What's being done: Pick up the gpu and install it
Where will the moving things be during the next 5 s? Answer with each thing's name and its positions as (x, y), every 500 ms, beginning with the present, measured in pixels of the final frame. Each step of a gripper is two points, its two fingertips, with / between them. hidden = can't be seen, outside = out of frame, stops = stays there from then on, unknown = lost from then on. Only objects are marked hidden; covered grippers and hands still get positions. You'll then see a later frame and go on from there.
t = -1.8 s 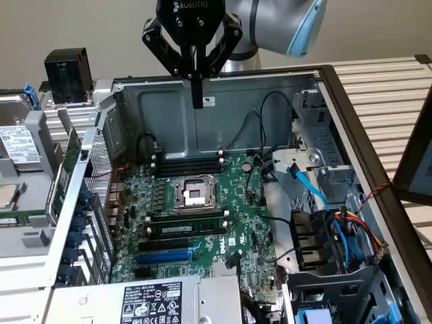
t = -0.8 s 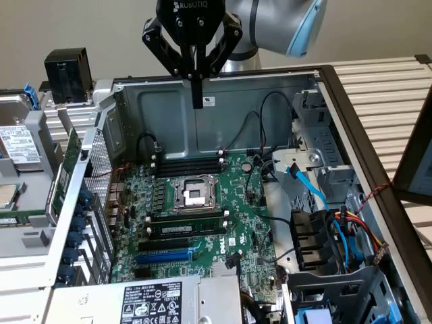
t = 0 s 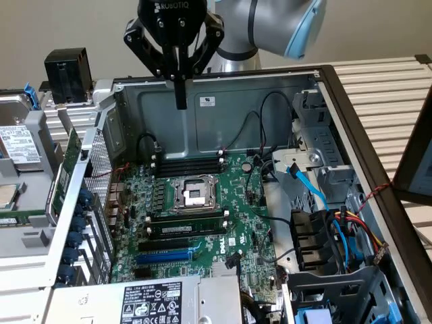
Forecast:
gripper: (191, 116)/(190, 116) (171, 117)/(170, 117) (152, 119)/(151, 119) (133, 121)/(132, 121) (114, 122)/(113, 122) (95, 124)/(95, 124) (76, 125)/(76, 125) (58, 126)/(57, 126) (39, 127)/(39, 127) (21, 128)/(20, 128) (6, 129)/(5, 129)

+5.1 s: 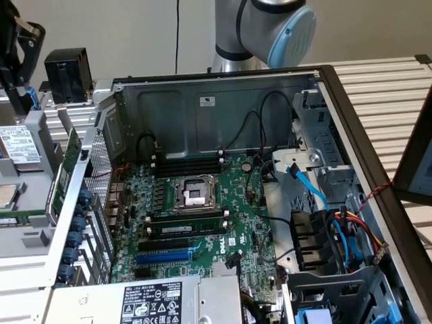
gripper: (4, 130)/(3, 130) outside outside outside outside outside outside outside outside outside outside

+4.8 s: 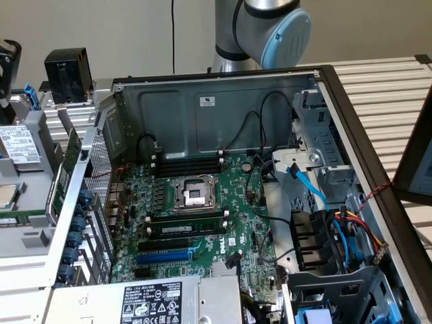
gripper: outside outside (0, 143)/outside (9, 144)/outside (14, 147)/outside (17, 152)/outside (19, 159)/outside (21, 164)/outside (24, 168)/outside (26, 171)/(2, 173) (29, 174)/(4, 176)

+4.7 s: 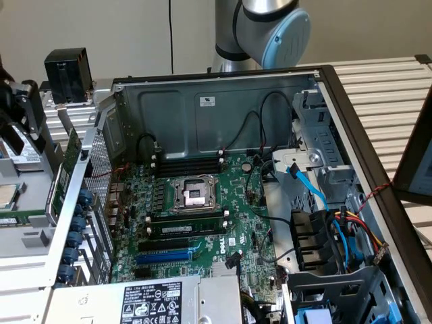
gripper: (27, 172)/(2, 174) (29, 175)/(5, 177) (31, 183)/(6, 185) (39, 187)/(15, 189) (44, 191)/(19, 193) (47, 196)/(23, 198) (50, 200)/(26, 202) (53, 202)/(30, 204) (56, 205)/(33, 206) (59, 208)/(36, 209) (63, 209)/(40, 210)

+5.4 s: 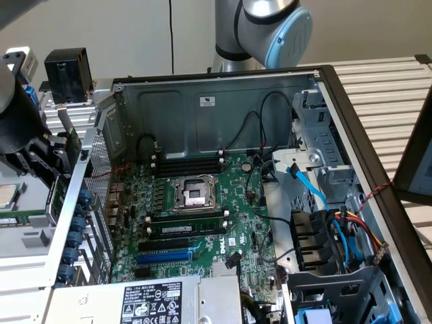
green graphics card: (63, 173) (63, 173) (63, 173) (63, 173) (63, 173) (63, 173) (63, 172) (63, 172) (62, 168) (59, 159) (56, 147)
gripper: (64, 208)/(41, 209) (64, 208)/(41, 210) (65, 208)/(41, 210) (65, 208)/(41, 211) (65, 209)/(42, 211) (64, 209)/(46, 211) (63, 211)/(49, 212) (61, 211)/(51, 212) (59, 206)/(48, 207) (54, 194)/(43, 195) (49, 181)/(38, 182)

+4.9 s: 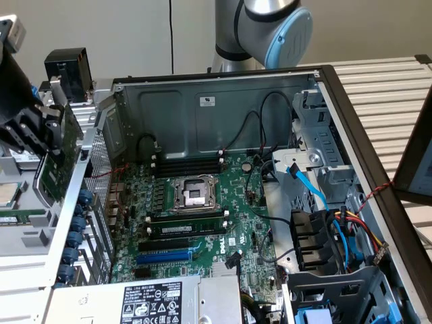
green graphics card: (57, 149) (52, 136) (47, 123) (41, 109) (35, 96) (29, 83) (24, 73) (22, 68) (22, 66) (21, 70) (22, 75)
gripper: (50, 183)/(39, 185) (45, 170)/(33, 172) (39, 157)/(27, 158) (32, 142)/(20, 144) (24, 129)/(11, 130) (16, 115)/(3, 117) (12, 106)/outside (9, 102)/outside (8, 103)/outside (7, 106)/outside (10, 109)/outside

